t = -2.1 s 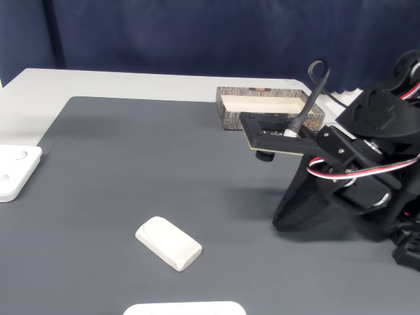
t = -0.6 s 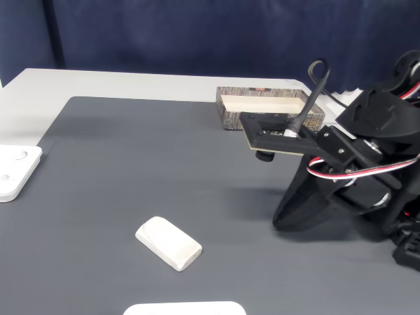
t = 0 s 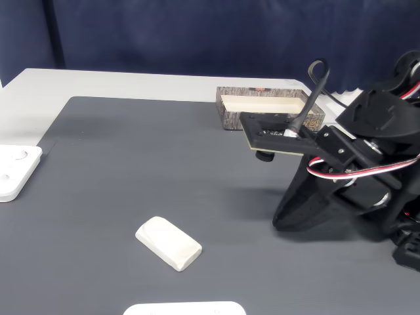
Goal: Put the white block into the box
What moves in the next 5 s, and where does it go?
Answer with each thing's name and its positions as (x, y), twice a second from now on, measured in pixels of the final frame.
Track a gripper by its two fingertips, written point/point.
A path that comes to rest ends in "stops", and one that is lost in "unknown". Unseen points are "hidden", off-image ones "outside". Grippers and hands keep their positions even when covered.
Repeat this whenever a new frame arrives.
gripper: (292, 237)/(292, 237) (292, 237)/(292, 237) (292, 236)/(291, 236) (305, 226)/(304, 226) (279, 191)/(279, 191) (232, 176)/(231, 176) (200, 196)/(200, 196) (170, 233)/(169, 233) (193, 236)/(193, 236) (197, 232)/(197, 233) (184, 231)/(184, 231)

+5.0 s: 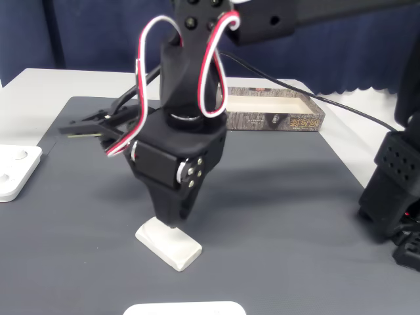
gripper: (184, 231)/(184, 231) (178, 231)/(177, 231) (180, 226)/(179, 226) (182, 227)/(182, 228) (184, 220)/(174, 227) (192, 218)/(150, 247) (197, 223)/(154, 253) (188, 227)/(145, 255) (191, 232)/(148, 262) (188, 239)/(145, 270) (186, 239)/(149, 267)

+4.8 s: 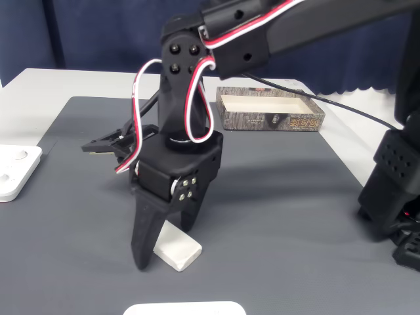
white block: (169, 243) (169, 243) (169, 243) (171, 243) (173, 243) (205, 178) (241, 117) (281, 94) (279, 89) (270, 90) (269, 91)
gripper: (188, 239)/(148, 269) (180, 241)/(147, 266) (180, 242)/(149, 265) (183, 243)/(169, 255) (184, 243)/(170, 255) (218, 177)/(203, 185) (255, 119)/(239, 116) (289, 92)/(284, 86) (278, 86)/(278, 81) (269, 91)/(269, 86) (263, 88)/(270, 86)

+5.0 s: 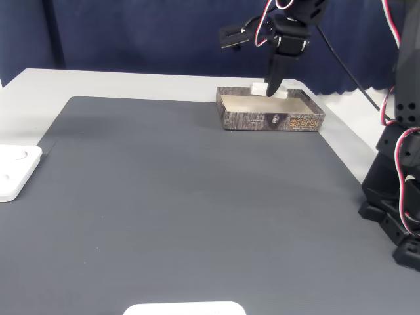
white block: (269, 91) (268, 99) (263, 109) stops
gripper: (263, 88)/(270, 86) (262, 96)/(269, 95) (258, 107)/(265, 105) (256, 105)/(273, 100) (255, 102)/(274, 98) (260, 72)/(280, 65) (264, 79)/(268, 72) (265, 96)/(265, 96) (271, 153)/(270, 153) (288, 219)/(287, 219) (288, 230)/(288, 230)

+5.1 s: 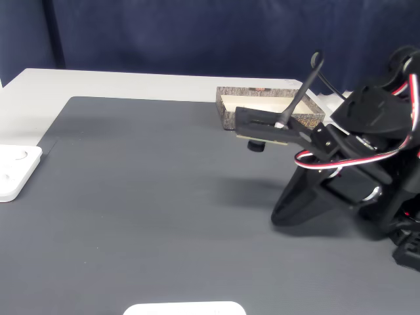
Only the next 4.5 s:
gripper: (288, 231)/(287, 231) (284, 229)/(284, 229) (290, 232)/(289, 232) (289, 230)/(289, 230) (291, 235)/(291, 235) (293, 238)/(292, 238) (295, 242)/(294, 242) stops

